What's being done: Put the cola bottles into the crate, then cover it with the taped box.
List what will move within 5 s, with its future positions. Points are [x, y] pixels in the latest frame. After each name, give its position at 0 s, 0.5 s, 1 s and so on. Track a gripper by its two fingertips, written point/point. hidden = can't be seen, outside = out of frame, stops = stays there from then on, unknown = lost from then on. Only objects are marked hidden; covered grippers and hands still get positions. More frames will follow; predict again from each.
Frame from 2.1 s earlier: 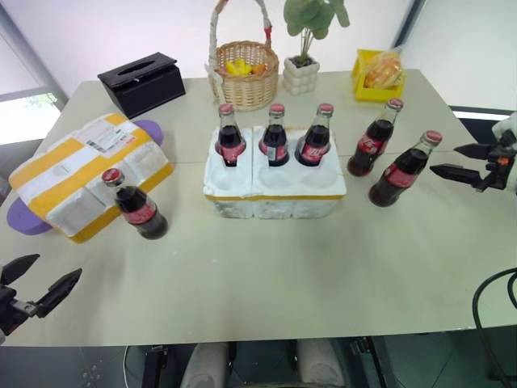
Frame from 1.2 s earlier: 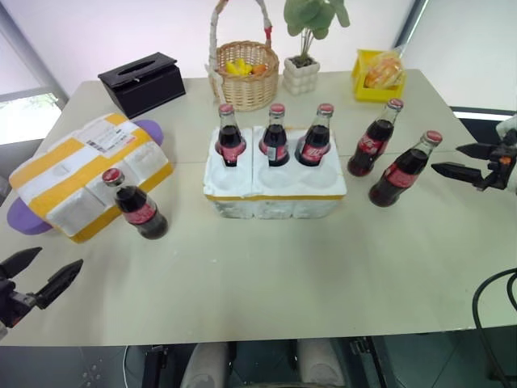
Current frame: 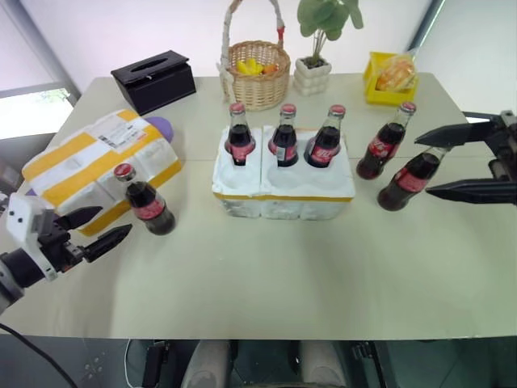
glass cola bottle: [148, 202] [151, 199] [150, 198] [150, 199] [164, 163] [204, 115] [232, 132] [239, 150] [241, 162] stops
white foam box with yellow tape: [102, 171] [106, 168] [105, 168] [105, 167] [105, 167] [105, 166] [105, 165] [105, 166] [106, 166] [108, 165] [112, 165]
left gripper: [103, 208]/[132, 225] [133, 197]/[159, 217] [148, 192]/[173, 208] [155, 191]/[181, 205] [174, 161]/[199, 179] [219, 120]/[242, 141] [246, 134]/[262, 154] [248, 150]/[263, 174] [249, 158]/[264, 182] [239, 140]/[253, 170] [215, 101]/[229, 141]
right gripper: [414, 141]/[425, 190] [386, 154]/[395, 201] [374, 154]/[383, 200] [369, 153]/[378, 198] [366, 156]/[372, 201] [364, 164]/[368, 207] [368, 165]/[370, 208] [368, 162]/[369, 205] [368, 160]/[368, 201] [372, 159]/[369, 199] [383, 160]/[375, 194]

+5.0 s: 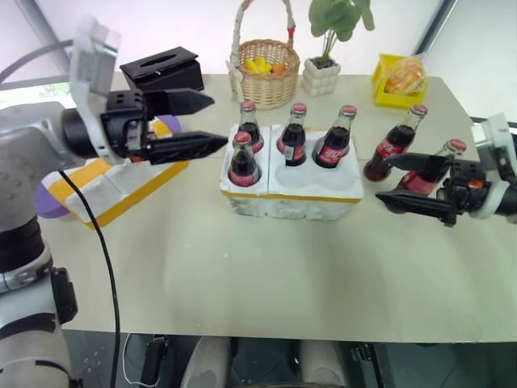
glass cola bottle: [421, 178] [420, 177] [420, 177] [418, 177] [407, 146] [395, 114] [351, 116] [304, 141] [299, 148] [289, 163] [289, 164]
left gripper: [215, 101]/[229, 141] [241, 137]/[252, 176] [247, 137]/[261, 178] [250, 140]/[263, 181] [248, 143]/[261, 184] [246, 145]/[260, 186] [245, 145]/[260, 186] stops
right gripper: [383, 160]/[375, 194] [423, 196]/[403, 220] [438, 184]/[409, 196] [426, 172]/[399, 179] [406, 144]/[381, 152] [387, 116]/[362, 125] [340, 120]/[318, 134] [297, 139]/[279, 159] [295, 145]/[278, 167] [301, 150]/[287, 178] [375, 144]/[357, 167]

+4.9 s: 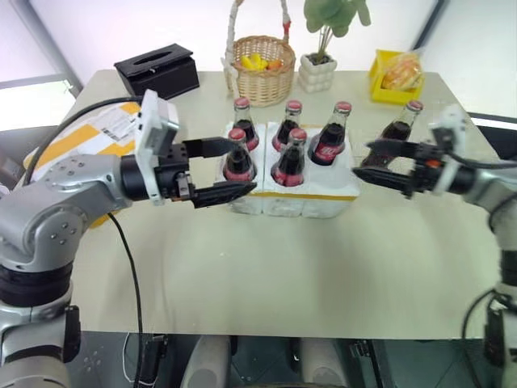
glass cola bottle: [390, 141] [384, 140] [384, 140] [383, 141] [385, 139] [395, 103] [366, 125] [347, 142] [339, 151] [331, 161] [324, 164]
white foam box with yellow tape: [106, 163] [99, 166] [99, 166] [99, 166] [99, 166] [97, 166] [99, 166] [98, 166] stops
left gripper: [238, 145]/[258, 185] [254, 143]/[270, 183] [263, 145]/[277, 188] [262, 145]/[276, 188] [259, 146]/[274, 188] [259, 146]/[274, 188] [258, 145]/[273, 187] [251, 146]/[267, 188] [220, 150]/[239, 192] [189, 154]/[211, 197] [140, 175]/[163, 214]
right gripper: [365, 145]/[351, 170] [414, 140]/[385, 154] [397, 138]/[373, 149] [385, 132]/[363, 141] [388, 131]/[366, 141] [388, 97]/[366, 113] [361, 120]/[341, 137] [350, 132]/[331, 153] [373, 122]/[356, 148] [396, 112]/[381, 143] [403, 98]/[394, 133]

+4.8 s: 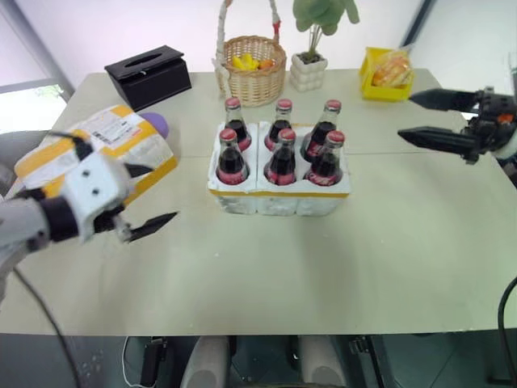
white foam box with yellow tape: [95, 167] [94, 168] [92, 168] [91, 168] [93, 161] [89, 160] [85, 92] [197, 38] [252, 72] [286, 126] [283, 134]
left gripper: [155, 169]/[179, 212] [116, 183]/[138, 218] [78, 197]/[97, 223] [50, 205]/[68, 224] [56, 197]/[67, 211] [52, 196]/[61, 208] [33, 130]/[42, 142] [119, 54]/[125, 68] [171, 69]/[175, 84] [208, 108]/[210, 123] [208, 120]/[211, 138]
right gripper: [408, 98]/[397, 133] [396, 98]/[389, 134] [384, 99]/[381, 135] [374, 98]/[375, 136] [376, 97]/[376, 137] [376, 98]/[377, 139] [384, 98]/[382, 137] [404, 109]/[399, 145] [404, 123]/[396, 156] [399, 136]/[389, 167] [399, 158]/[389, 186]

